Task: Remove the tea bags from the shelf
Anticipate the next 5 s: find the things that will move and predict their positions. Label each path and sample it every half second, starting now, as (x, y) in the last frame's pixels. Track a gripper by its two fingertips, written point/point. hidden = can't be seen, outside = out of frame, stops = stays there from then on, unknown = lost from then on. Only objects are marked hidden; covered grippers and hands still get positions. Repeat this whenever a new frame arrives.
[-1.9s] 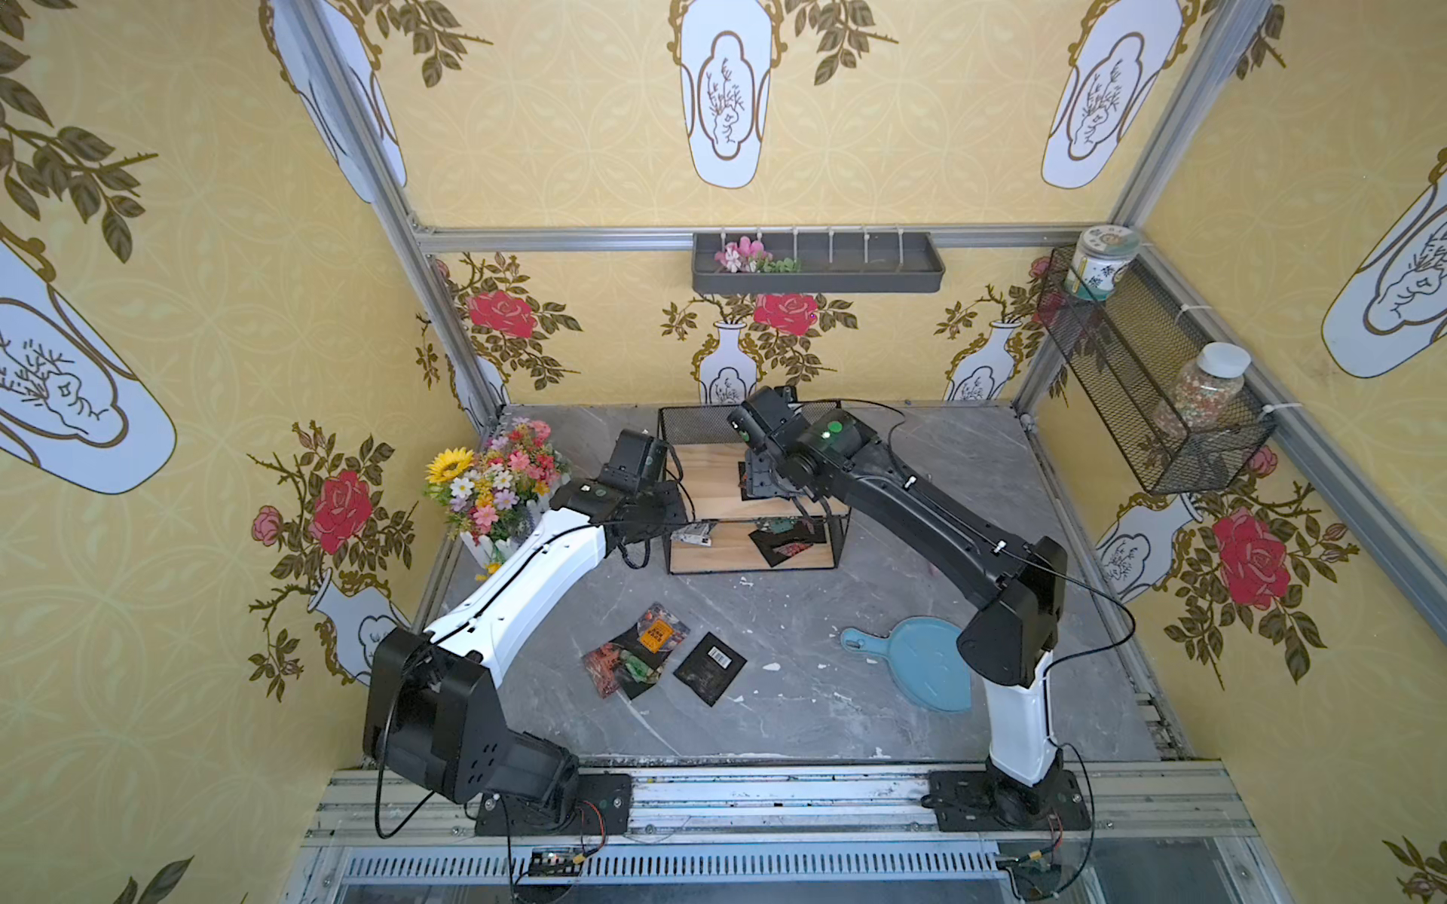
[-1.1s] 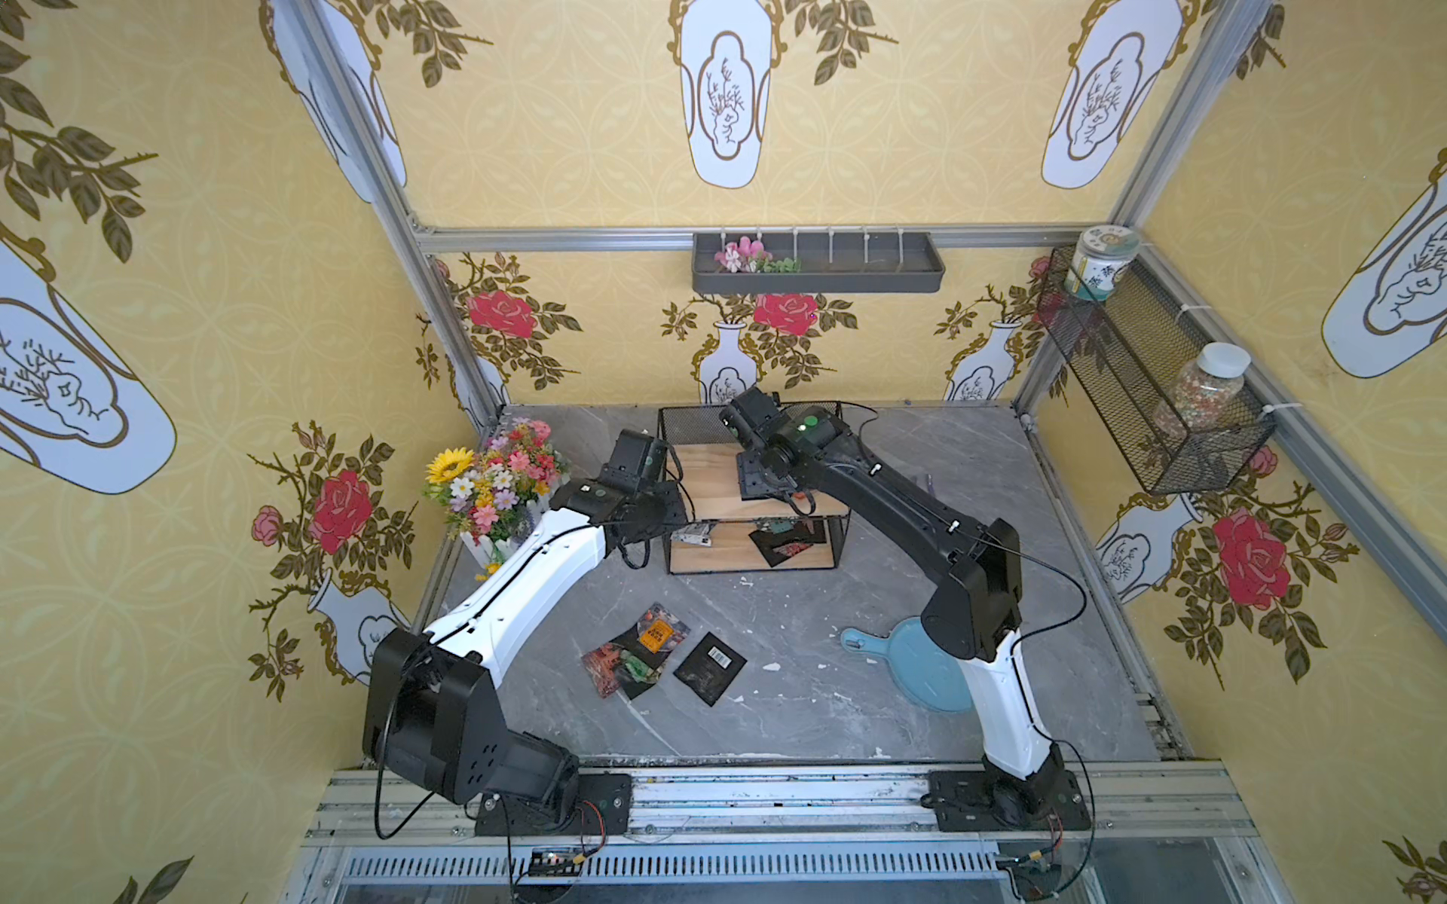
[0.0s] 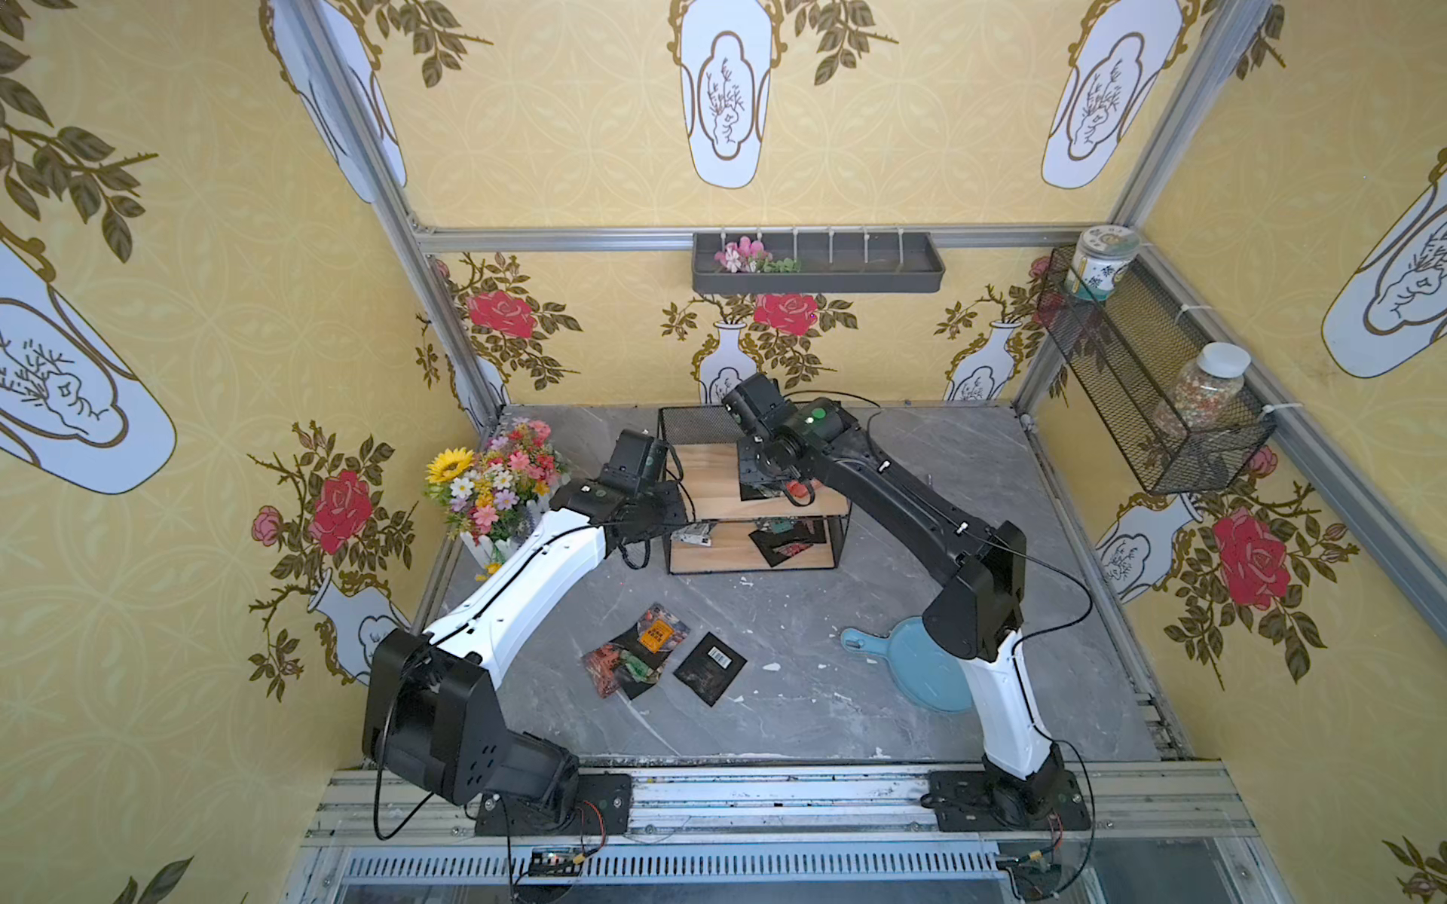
pink-red tea bag: hidden (753, 457) (742, 562) (698, 617) (657, 633) (645, 635) stops
orange tea bag: (653, 635) (653, 635) (653, 635) (653, 635) (630, 622) stops
right gripper: (751, 472)/(753, 463) (748, 463)/(751, 454) (737, 567)/(739, 558) (693, 627)/(697, 618) (656, 645)/(660, 634) (647, 646)/(650, 621) (683, 611)/(680, 582) (757, 503)/(762, 474) (769, 490)/(773, 462) (775, 486)/(779, 466) (779, 483)/(781, 471)

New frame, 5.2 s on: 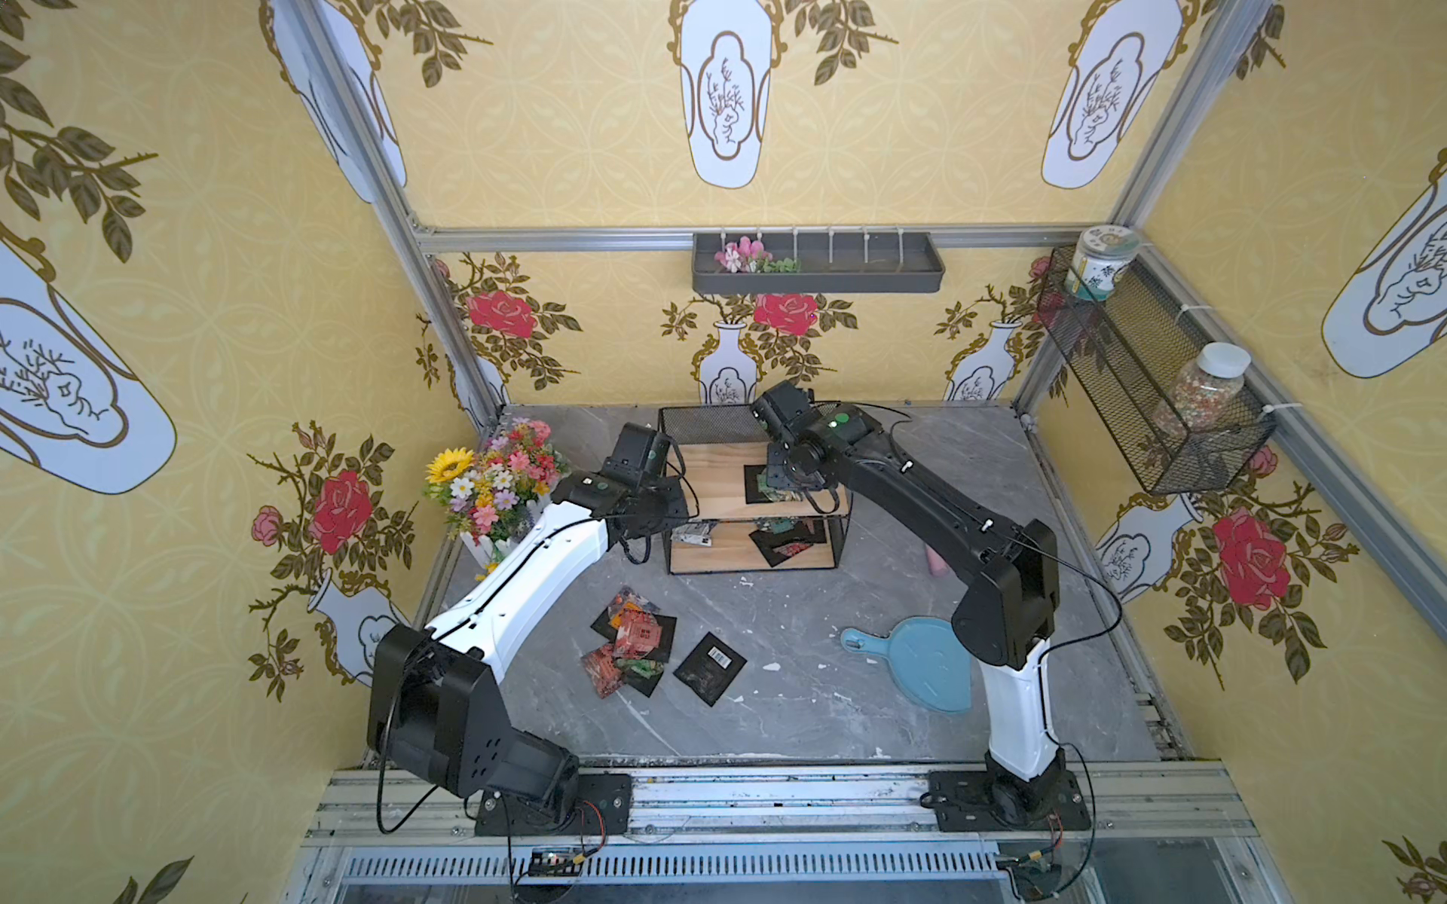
bright red tea bag: (794, 475) hidden hidden (665, 635) stops
right gripper: (780, 481)/(782, 472) (758, 494)/(761, 485) (720, 565)/(722, 556) (670, 642)/(673, 633) (668, 645)/(666, 626) (682, 646)/(671, 615) (713, 582)/(705, 549) (748, 502)/(746, 469) (748, 495)/(746, 464) (754, 490)/(753, 470) (760, 485)/(760, 474)

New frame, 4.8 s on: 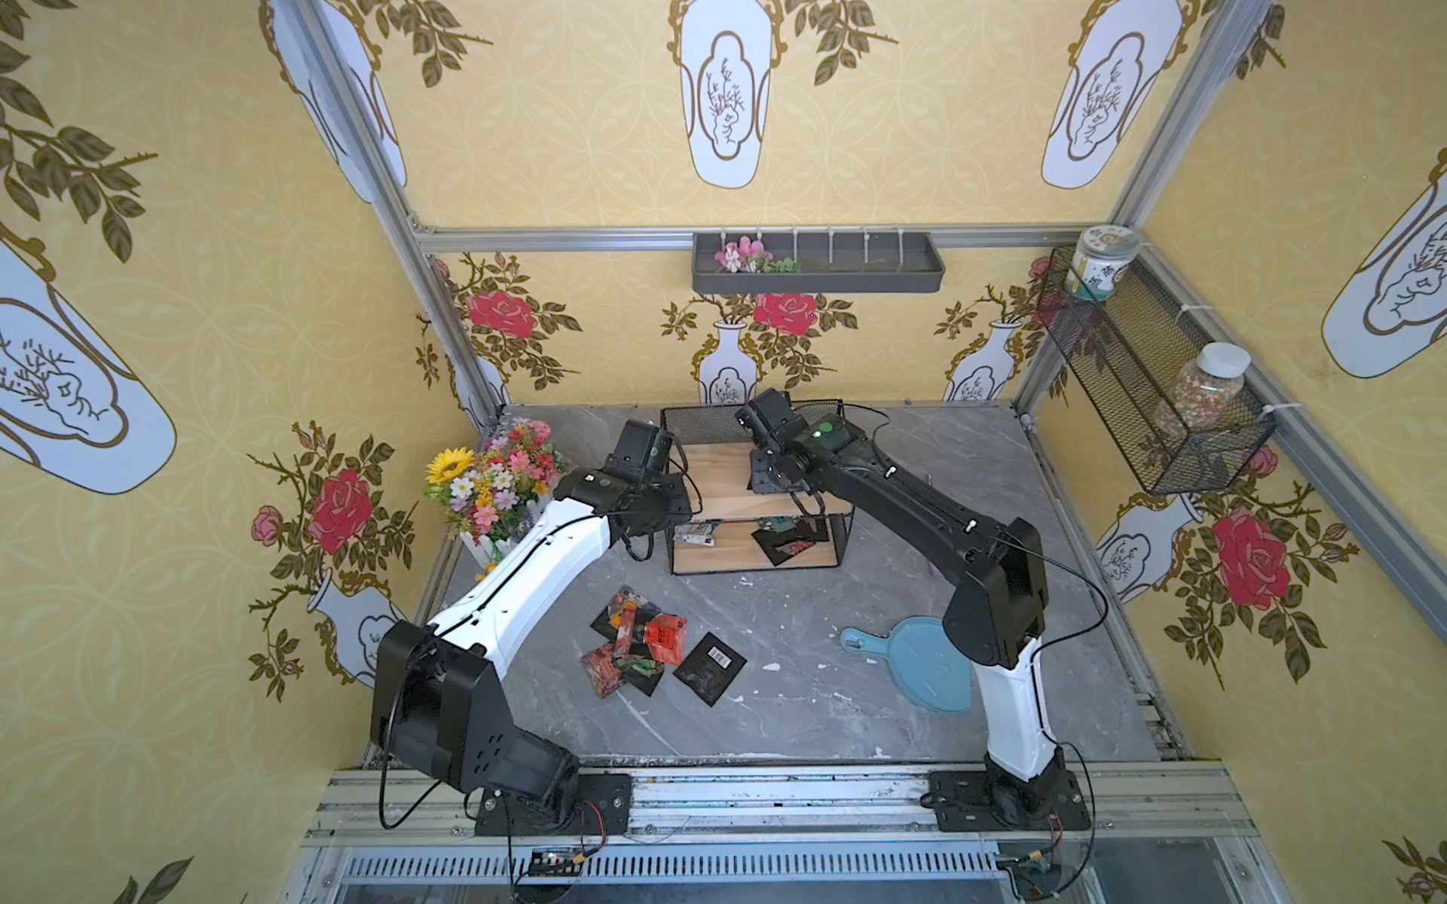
green tea bag: (775, 477) (785, 472) (745, 573) (682, 640) (668, 653) stops
right gripper: (757, 486)/(757, 475) (766, 484)/(766, 472) (736, 584)/(739, 575) (674, 649)/(676, 640) (665, 657)/(665, 643) (693, 653)/(680, 626) (754, 620)/(744, 595) (772, 576)/(771, 555) (750, 557)/(752, 538) (722, 558)/(722, 540) (716, 547)/(716, 529)

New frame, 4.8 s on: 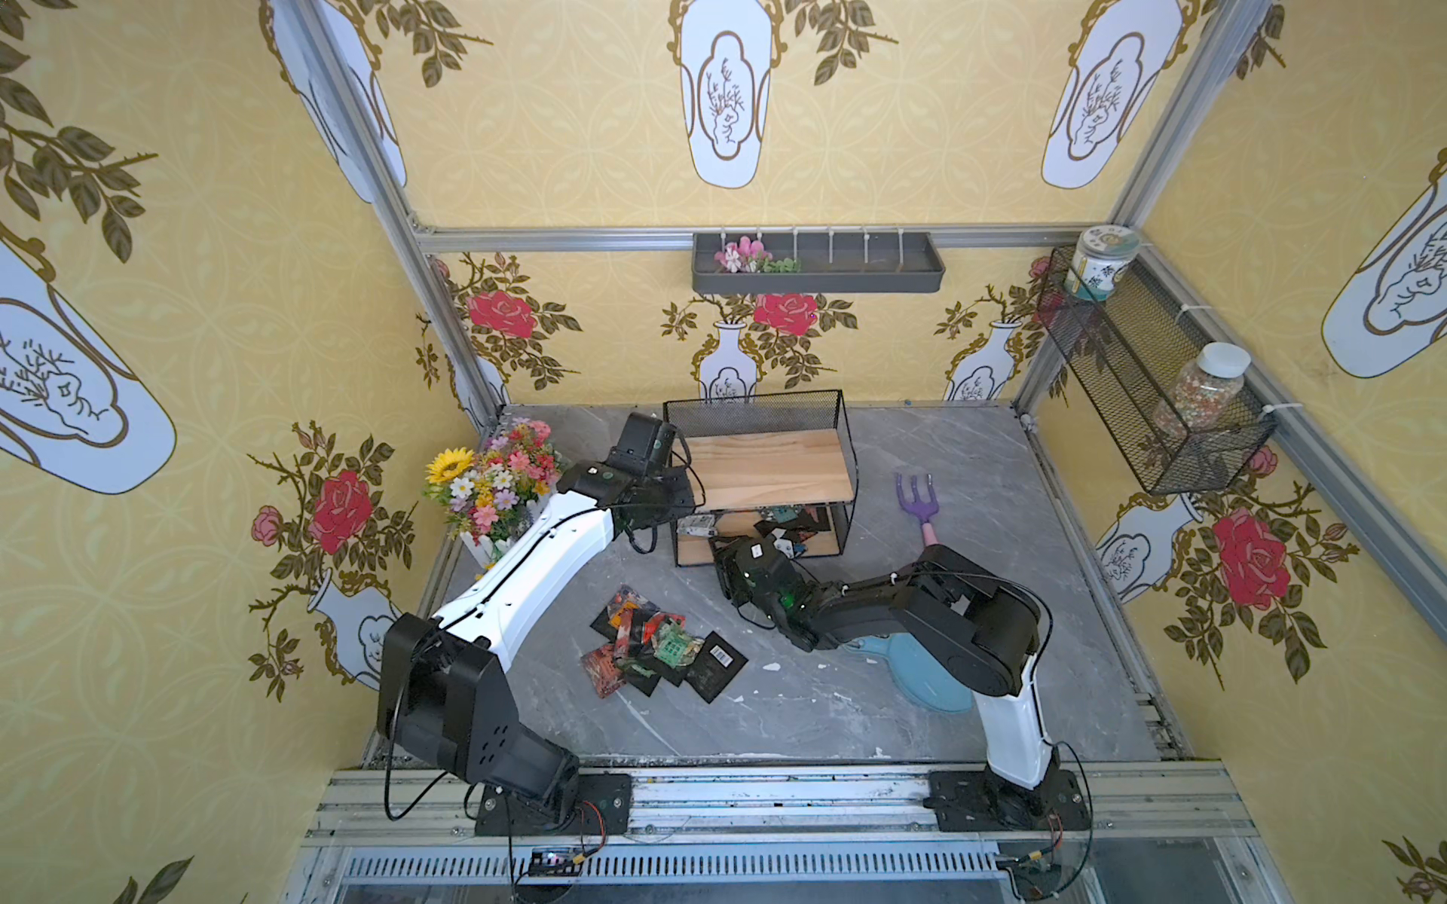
white and black tea bag: (699, 524) (699, 524) (699, 524) (703, 522) (713, 530) (721, 594) (736, 651) stops
right gripper: (717, 551)/(717, 533) (715, 541)/(715, 523) (709, 532)/(711, 522) (716, 529)/(718, 522) (729, 537)/(731, 530) (742, 590)/(744, 583) (763, 635)/(761, 624) (782, 588)/(775, 570) (774, 541)/(772, 523) (775, 532)/(780, 515) (777, 527)/(790, 513)

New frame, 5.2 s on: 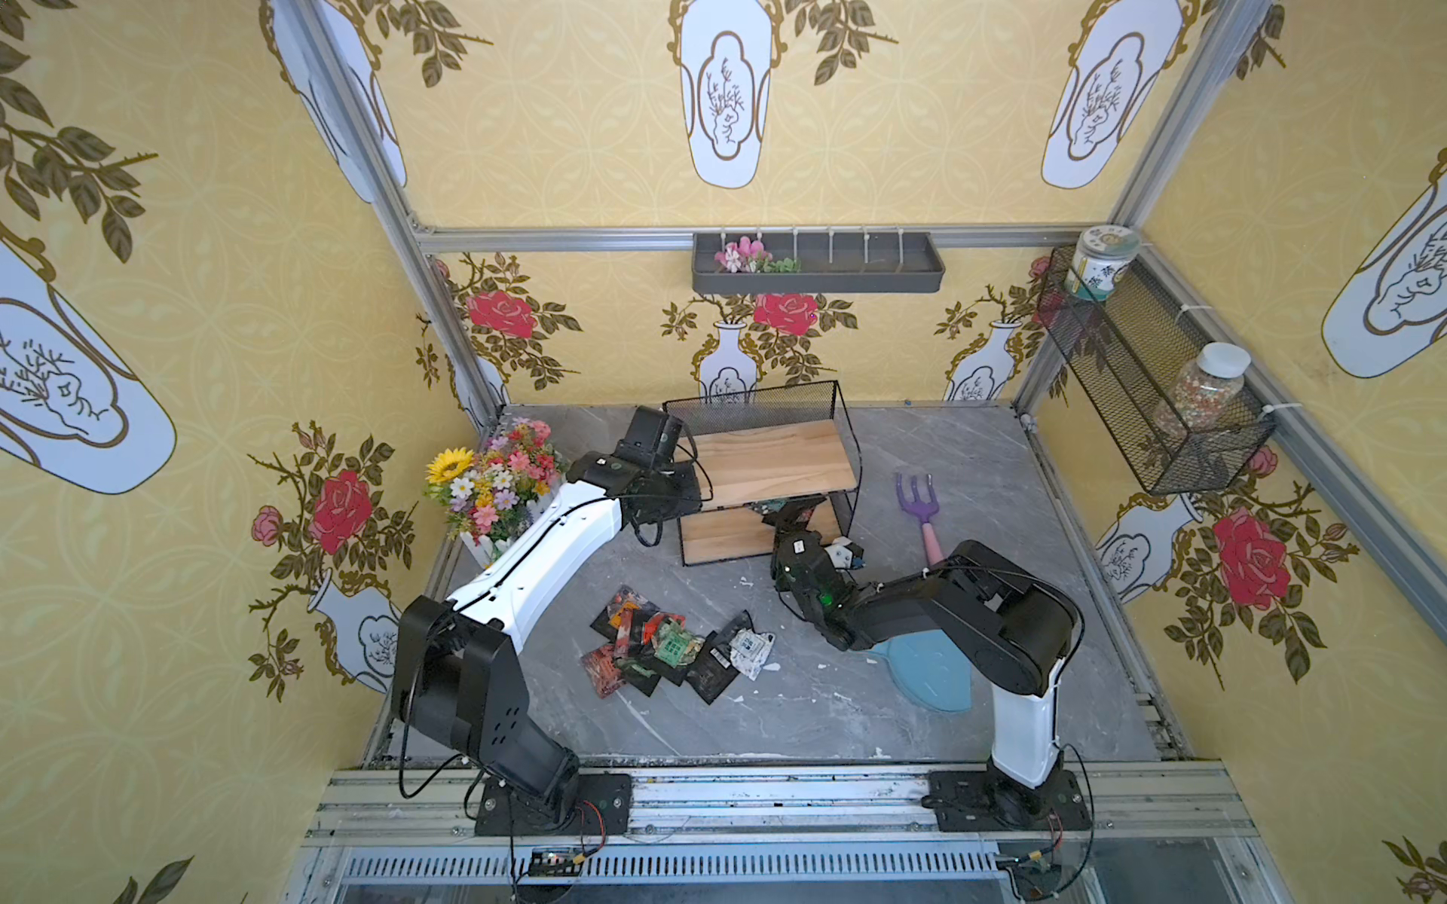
teal tea bag: (787, 508) (787, 508) (786, 508) (781, 508) (770, 510) (753, 523) (734, 552) (724, 590) (692, 626) (693, 633) (699, 642)
right gripper: (778, 527)/(794, 513) (777, 524)/(796, 512) (777, 523)/(794, 514) (779, 519)/(788, 515) (776, 519)/(783, 514) (768, 529)/(775, 525) (755, 557)/(761, 552) (749, 594)/(753, 587) (721, 624)/(723, 615) (734, 621)/(733, 603) (758, 605)/(753, 587)

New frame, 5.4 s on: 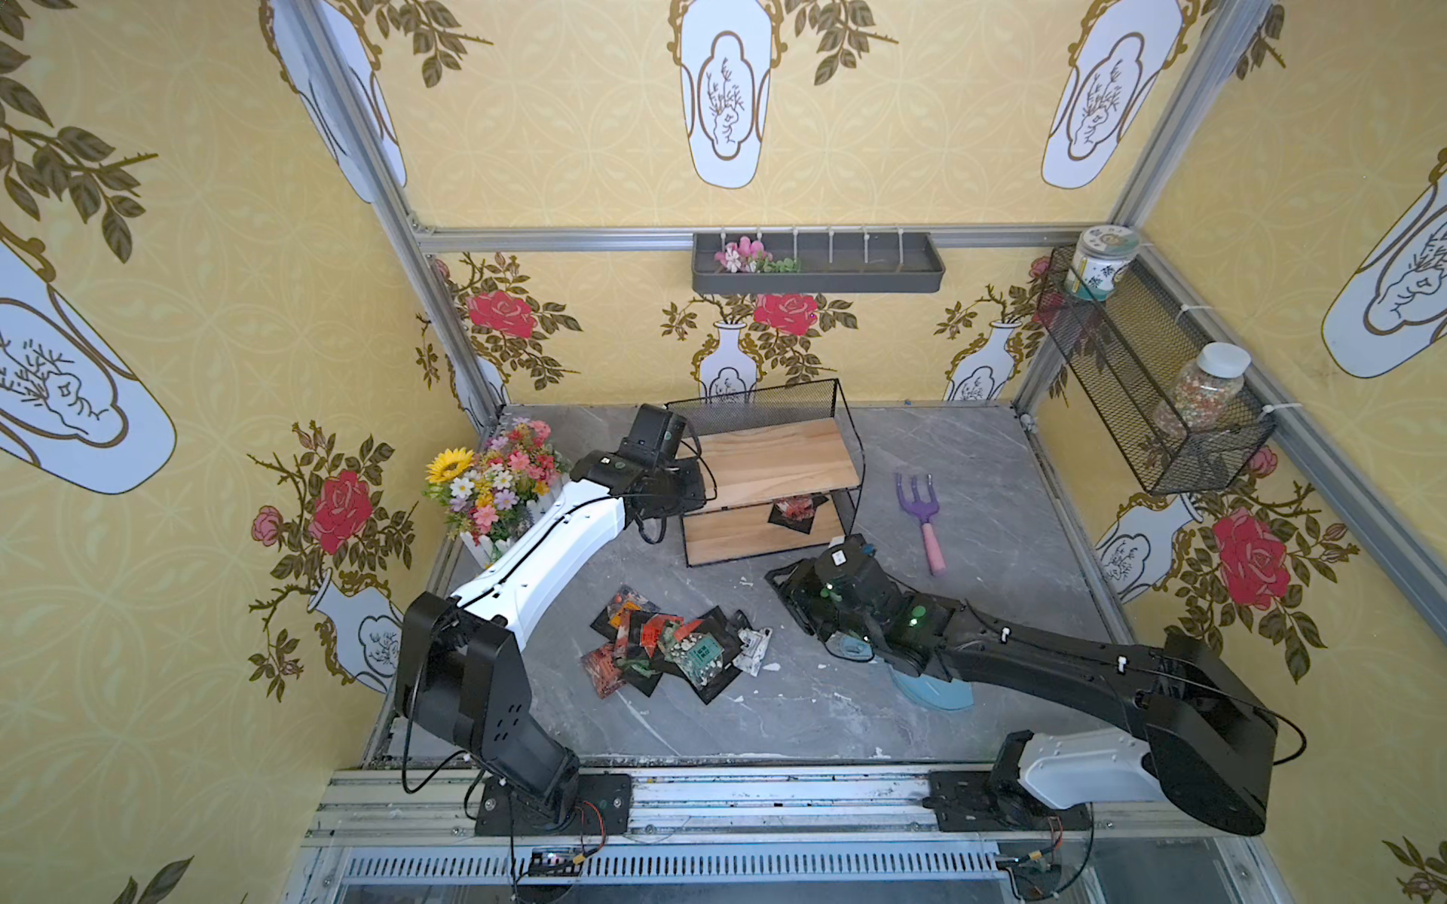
right gripper: (778, 592)/(769, 574) (796, 549)/(816, 521) (792, 524)/(821, 501) (794, 522)/(821, 502) (780, 518)/(807, 504) (778, 513)/(798, 502) (772, 518)/(789, 507) (766, 523)/(779, 512) (772, 527)/(784, 514) (799, 527)/(810, 511) (799, 532)/(808, 520)

